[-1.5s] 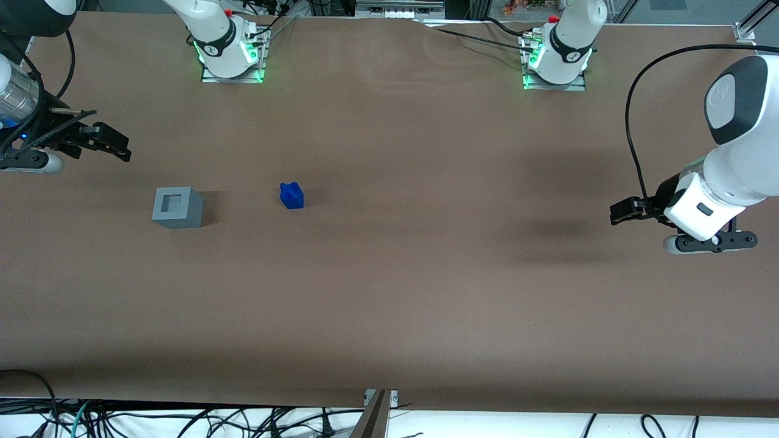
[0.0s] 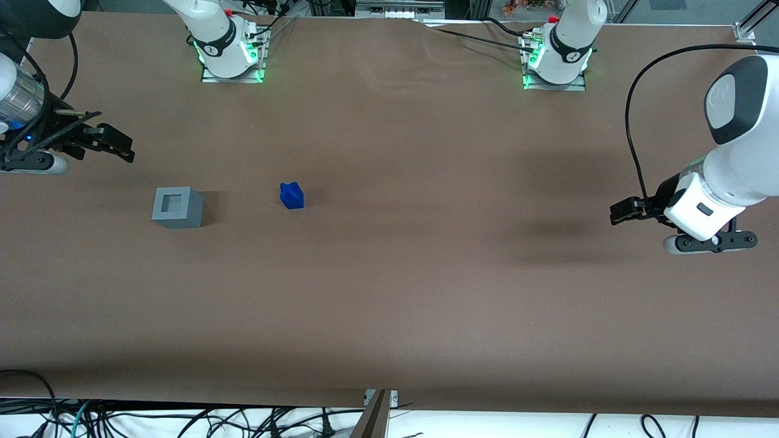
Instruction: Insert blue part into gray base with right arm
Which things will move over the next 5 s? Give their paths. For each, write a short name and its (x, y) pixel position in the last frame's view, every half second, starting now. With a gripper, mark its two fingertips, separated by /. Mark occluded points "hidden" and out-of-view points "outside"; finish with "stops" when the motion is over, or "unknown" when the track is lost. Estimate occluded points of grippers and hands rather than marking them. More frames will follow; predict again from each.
gripper: (85, 156)/(130, 158) (85, 156)/(130, 158) (85, 156)/(130, 158) (85, 156)/(130, 158) (87, 153)/(132, 155) (131, 161)/(173, 159) (209, 169)/(248, 169) (257, 184)/(291, 184) (273, 187)/(304, 187) (275, 190)/(305, 189) (282, 195)/(307, 194)

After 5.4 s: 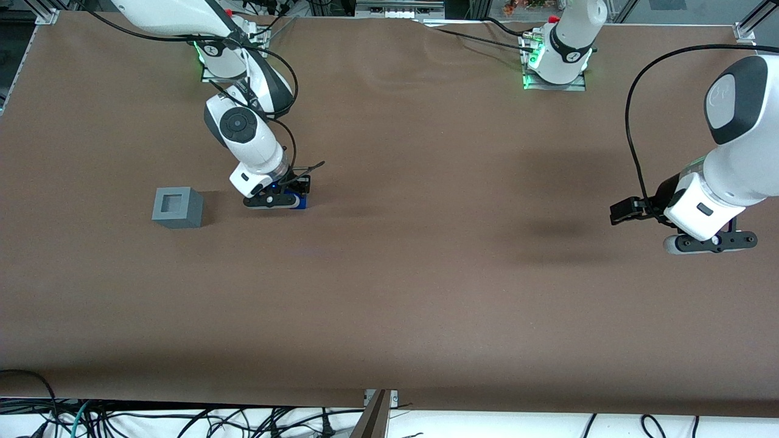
blue part: (295, 197) (270, 197) (213, 200) (157, 198) (157, 196) (163, 199) stops
gripper: (285, 196)/(302, 196) (268, 195)/(286, 195) (200, 196)/(220, 194) (135, 198)/(156, 197) (146, 195)/(165, 194) (151, 197)/(169, 196) stops

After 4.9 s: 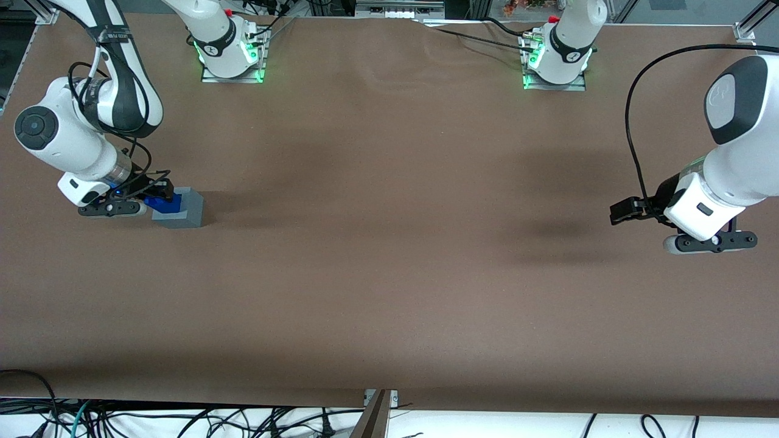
gripper: (152, 201)/(170, 200) (152, 200)/(171, 199) (153, 199)/(171, 198) (157, 196)/(175, 195) (157, 196)/(175, 195) (139, 188)/(173, 186) (103, 167)/(143, 166) (74, 150)/(118, 150) (69, 150)/(112, 151) (61, 154)/(105, 157) (63, 157)/(106, 160)

